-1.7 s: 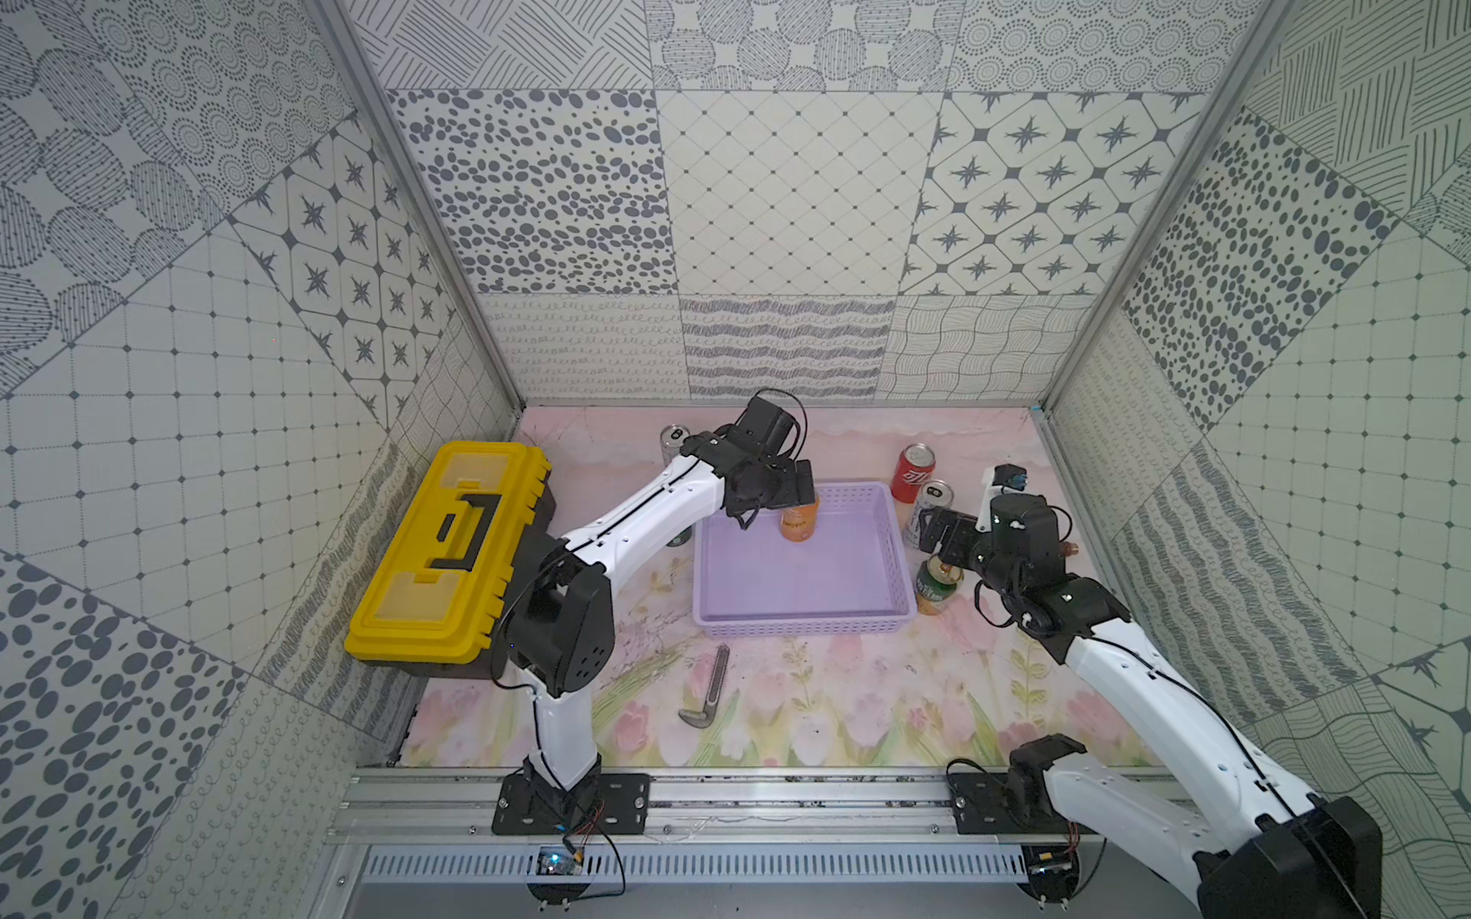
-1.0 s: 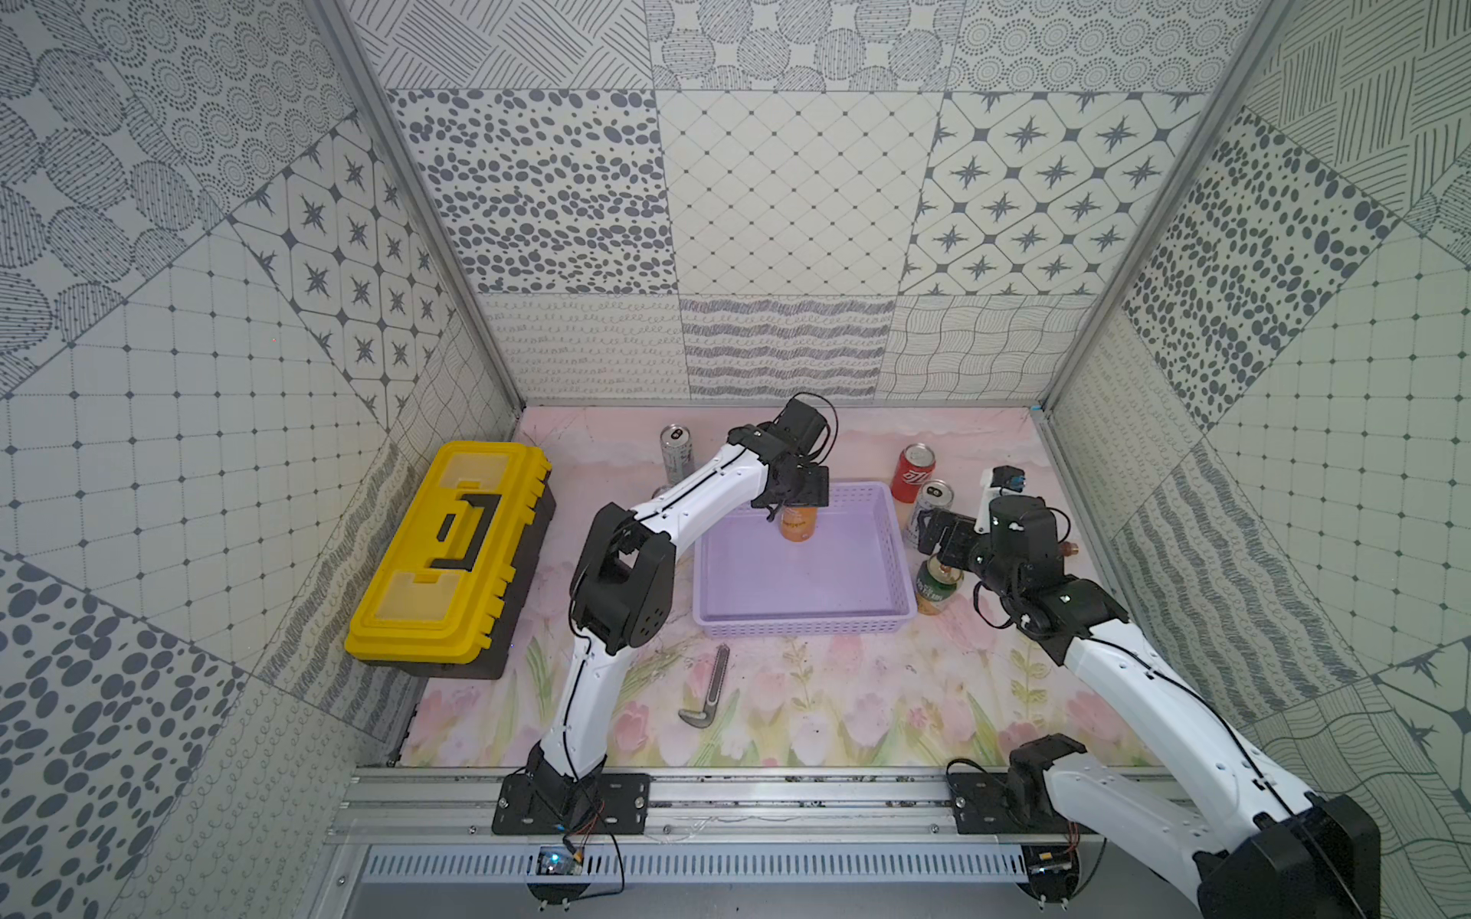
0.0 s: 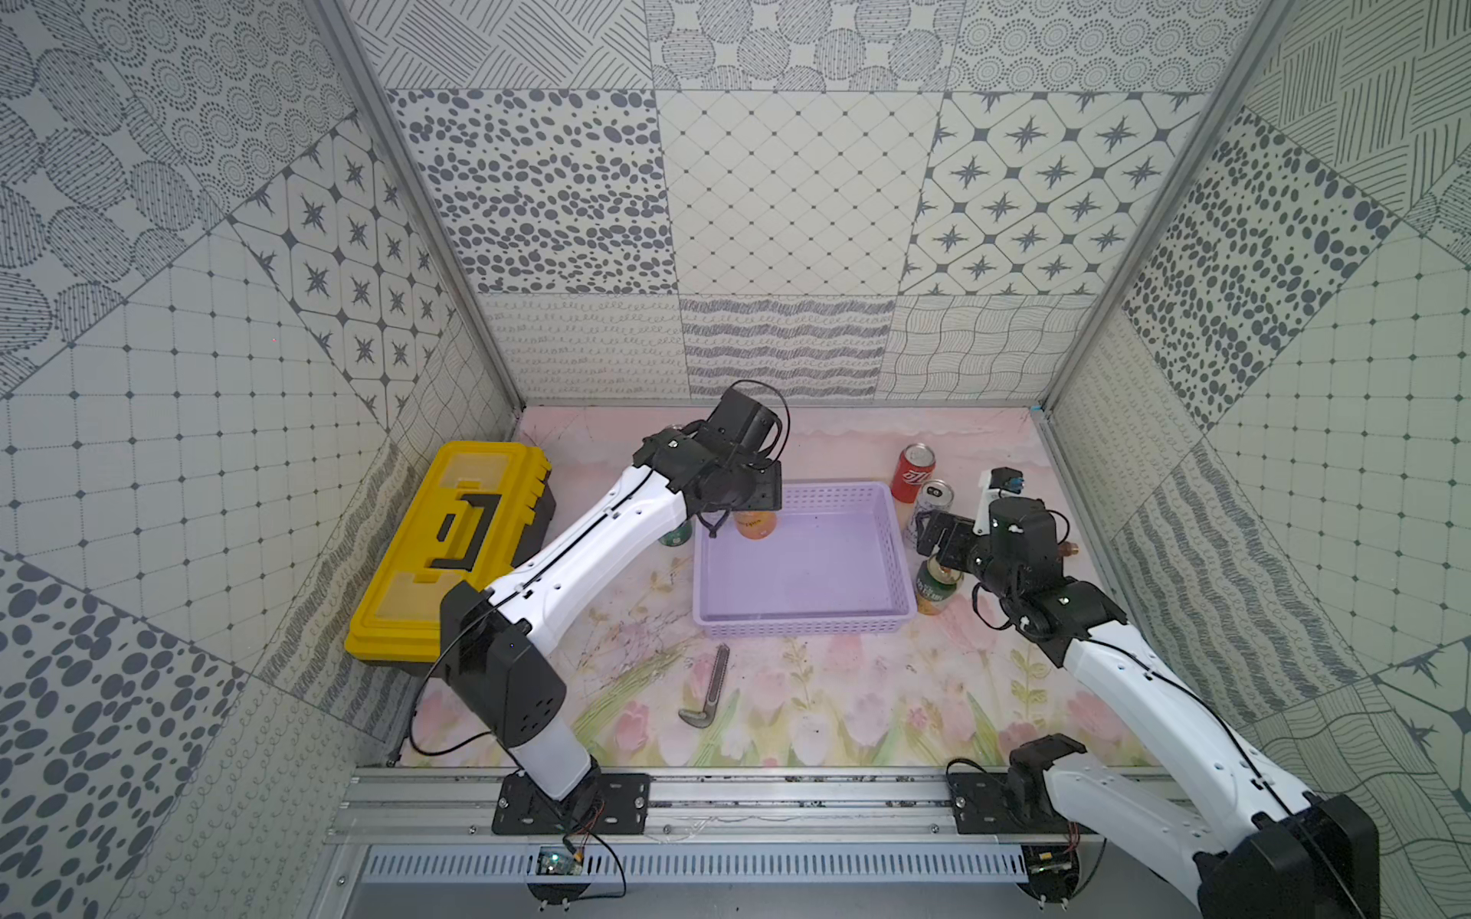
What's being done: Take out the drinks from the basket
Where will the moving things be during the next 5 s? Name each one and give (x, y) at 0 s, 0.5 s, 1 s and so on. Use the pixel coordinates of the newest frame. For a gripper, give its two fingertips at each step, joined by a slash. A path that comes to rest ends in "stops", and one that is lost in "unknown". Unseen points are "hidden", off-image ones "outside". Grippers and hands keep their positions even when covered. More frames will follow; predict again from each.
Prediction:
orange drink can: (756, 508) (690, 559) (655, 589) stops
robot's left gripper: (733, 491)/(776, 489) (647, 547)/(693, 542) (633, 576)/(676, 565) (642, 574)/(682, 560) (642, 576)/(682, 560) (638, 583)/(687, 563) (627, 548)/(684, 522) (607, 513)/(665, 493) (582, 511)/(639, 498) (582, 527)/(638, 521) (589, 541)/(644, 537)

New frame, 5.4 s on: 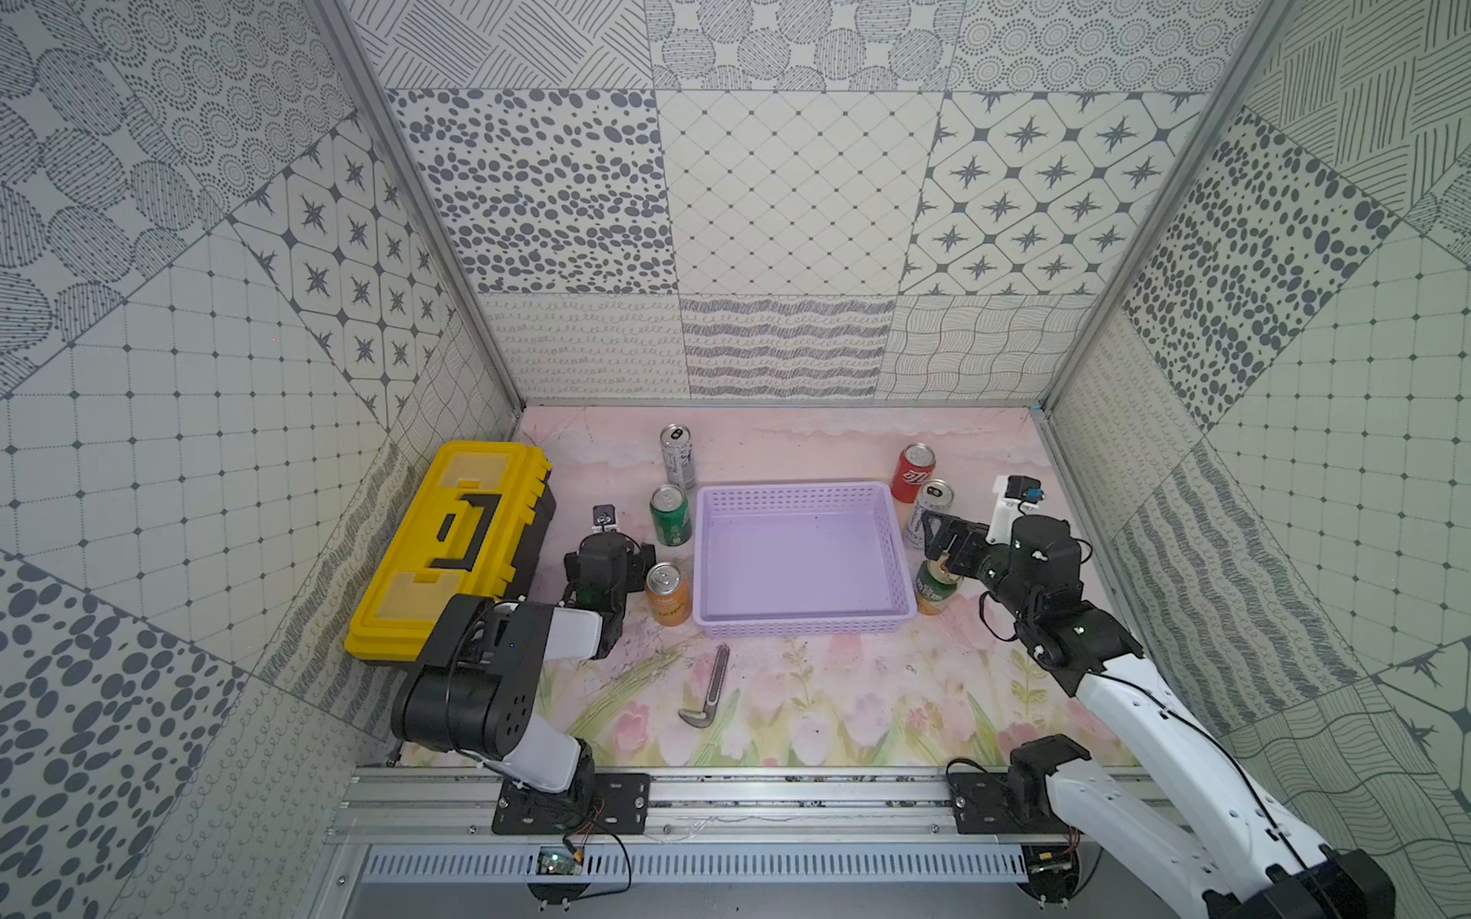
robot's right gripper: (925, 514)/(975, 528) (960, 504)/(1014, 528) (988, 518)/(1044, 538) (972, 511)/(1026, 524) (960, 509)/(1012, 519) (949, 524)/(1003, 532) stops

